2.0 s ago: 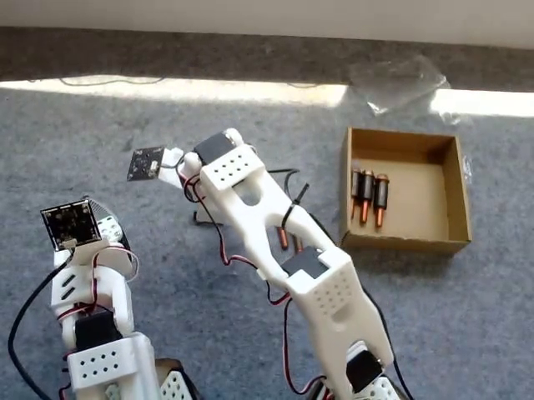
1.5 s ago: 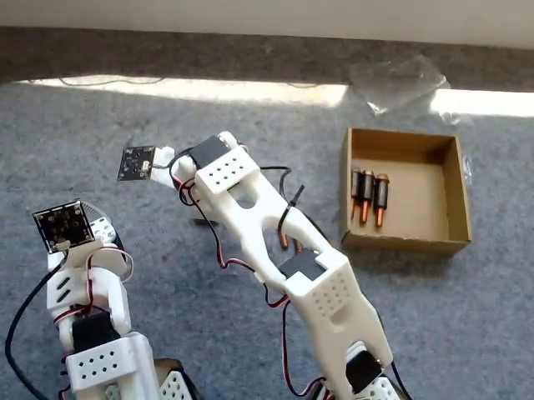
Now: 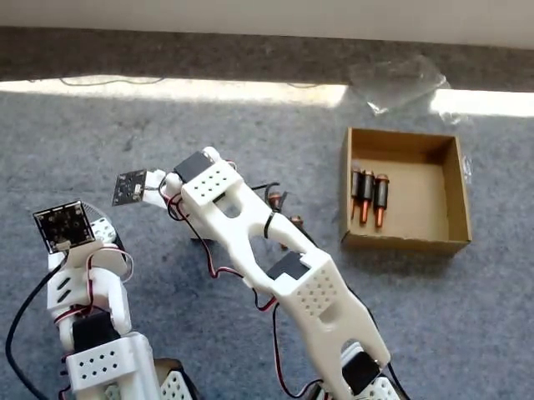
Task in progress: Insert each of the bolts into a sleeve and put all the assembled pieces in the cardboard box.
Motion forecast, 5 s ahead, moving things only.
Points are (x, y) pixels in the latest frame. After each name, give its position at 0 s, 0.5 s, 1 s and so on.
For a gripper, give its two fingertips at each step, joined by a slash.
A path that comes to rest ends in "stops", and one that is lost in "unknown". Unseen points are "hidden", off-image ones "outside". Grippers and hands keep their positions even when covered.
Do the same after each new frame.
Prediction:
black sleeve: hidden hidden hidden hidden hidden (320, 184) (332, 220) (345, 227) (355, 224) (360, 222) (362, 220)
left gripper: (73, 204)/(78, 202) (75, 205)/(80, 203) (75, 206)/(80, 204) (82, 203)/(87, 201) (97, 198)/(102, 197) (125, 196)/(131, 194) (184, 210)/(189, 209) (228, 202)/(234, 204) (244, 201)/(257, 204) (252, 200)/(269, 203) (254, 199)/(273, 202)
right gripper: (219, 236)/(239, 220) (220, 235)/(235, 223) (222, 238)/(236, 227) (247, 204)/(262, 193) (282, 176)/(298, 166) (312, 192)/(330, 182) (323, 225)/(342, 217) (335, 233)/(355, 226) (344, 228)/(365, 223) (349, 225)/(370, 221) (351, 224)/(372, 219)

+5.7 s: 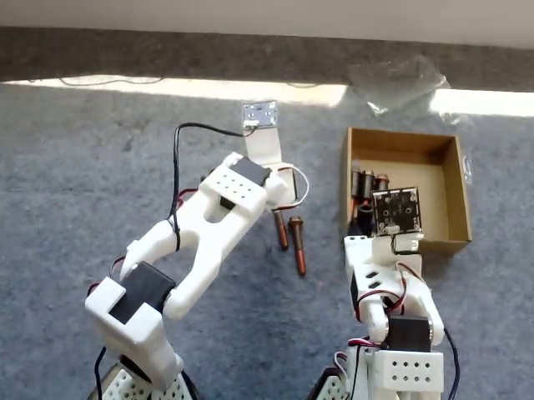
black sleeve: (365, 217) (365, 217) (365, 217) (365, 217) (365, 217) (365, 217) (365, 217) (365, 217) (365, 217) (365, 217) (333, 221)
copper bolt: (279, 220) (279, 220) (279, 220) (278, 220) (277, 220) (276, 220) (276, 220) (276, 220) (270, 214) (263, 207) (243, 209)
left gripper: (258, 198)/(279, 200) (258, 202)/(279, 203) (259, 202)/(279, 203) (262, 203)/(280, 203) (265, 204)/(280, 203) (267, 205)/(280, 203) (268, 205)/(278, 203) (268, 204)/(279, 203) (266, 197)/(276, 198) (264, 188)/(274, 192) (248, 189)/(258, 194)
right gripper: (353, 222)/(375, 217) (353, 222)/(375, 217) (353, 222)/(375, 217) (353, 222)/(375, 217) (353, 222)/(375, 217) (353, 222)/(375, 217) (353, 222)/(375, 217) (353, 222)/(375, 217) (353, 222)/(375, 217) (353, 222)/(375, 217) (322, 225)/(343, 217)

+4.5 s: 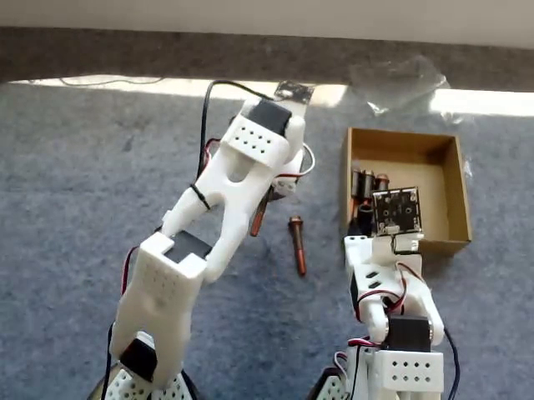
black sleeve: (365, 217) (333, 221) (297, 217) (268, 211) (265, 209) (263, 207) (262, 207) (262, 207) (265, 200) (266, 200) hidden
copper bolt: (263, 207) (243, 209) (206, 208) (177, 201) (197, 178) (215, 163) (230, 160) (244, 156) (248, 156) (254, 168) (256, 172)
left gripper: (264, 188)/(274, 192) (248, 189)/(258, 194) (210, 184)/(221, 188) (178, 176)/(191, 179) (195, 162)/(209, 164) (210, 152)/(226, 154) (223, 147)/(242, 150) (236, 141)/(257, 145) (239, 142)/(262, 147) (245, 154)/(267, 159) (247, 159)/(269, 163)
right gripper: (353, 222)/(375, 217) (322, 225)/(343, 217) (287, 220)/(309, 212) (258, 214)/(281, 206) (255, 211)/(276, 204) (253, 210)/(273, 203) (253, 211)/(274, 204) (253, 212)/(274, 204) (255, 206)/(276, 195) (256, 206)/(276, 194) (254, 208)/(274, 198)

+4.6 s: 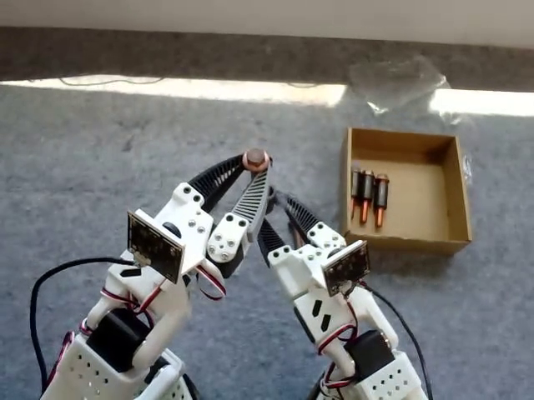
black sleeve: (266, 200) hidden hidden hidden hidden hidden (259, 209) (259, 212) (259, 212) (294, 207) (329, 202)
copper bolt: (255, 171) (256, 173) (257, 173) (258, 174) (255, 182) (258, 191) (258, 205) (259, 210) (259, 210) (294, 205) (330, 200)
left gripper: (246, 157)/(269, 162) (248, 159)/(270, 164) (248, 160)/(270, 164) (249, 162)/(271, 166) (245, 172)/(266, 175) (249, 181)/(269, 184) (253, 178)/(278, 188) (239, 162)/(270, 170) (129, 132)/(140, 134) (134, 160)/(142, 161) (139, 188)/(144, 188)
right gripper: (256, 206)/(276, 194) (253, 209)/(274, 199) (251, 212)/(272, 202) (251, 212)/(272, 202) (249, 212)/(271, 202) (251, 215)/(273, 205) (251, 216)/(275, 207) (249, 213)/(270, 204) (249, 213)/(270, 205) (283, 208)/(305, 199) (318, 202)/(340, 193)

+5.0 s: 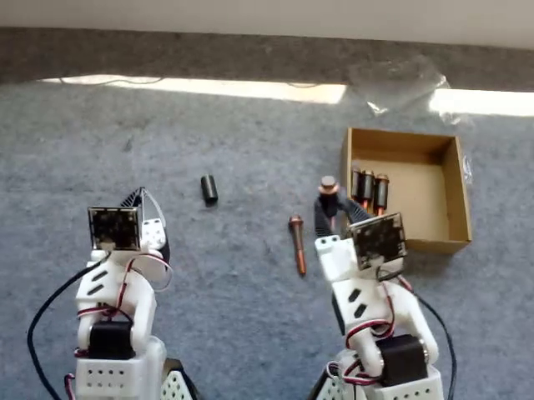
black sleeve: (329, 202) hidden hidden hidden hidden hidden (398, 190) stops
copper bolt: (330, 200) (381, 178) (400, 182) (398, 198) hidden hidden (398, 198) stops
left gripper: (139, 188)/(144, 188) (141, 194)/(146, 193) (142, 196)/(147, 195) (142, 196)/(147, 195) (142, 196)/(147, 195) (139, 196)/(144, 195) (137, 197)/(142, 195) (119, 199)/(124, 198) (98, 203)/(103, 201) (86, 205)/(91, 203) (86, 205)/(91, 203)
right gripper: (318, 202)/(340, 193) (373, 175)/(393, 172) (393, 176)/(412, 175) (388, 189)/(411, 190) (374, 170)/(399, 169) (338, 183)/(362, 178) (302, 197)/(325, 187) (263, 193)/(286, 183) (224, 185)/(246, 175) (201, 183)/(222, 172) (200, 190)/(221, 179)

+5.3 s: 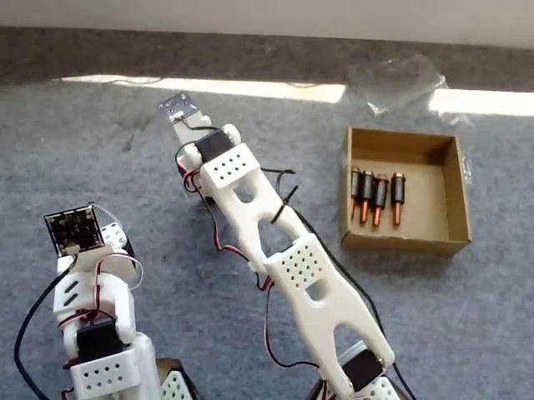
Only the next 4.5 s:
black sleeve: (209, 190) (208, 192) (215, 203) (222, 213) (224, 208) (224, 197) (224, 190) hidden (332, 206) (338, 244)
left gripper: (86, 205)/(91, 203) (86, 205)/(91, 203) (86, 205)/(91, 203) (86, 205)/(91, 203) (87, 205)/(92, 203) (90, 204)/(95, 202) (91, 203)/(96, 202) (104, 204)/(110, 202) (130, 210)/(136, 208) (147, 221)/(153, 220)
right gripper: (200, 196)/(219, 186) (200, 195)/(216, 188) (207, 208)/(223, 200) (214, 218)/(230, 210) (215, 213)/(231, 204) (215, 202)/(232, 193) (237, 184)/(255, 175) (290, 177)/(310, 169) (320, 211)/(343, 204) (325, 248)/(350, 241)

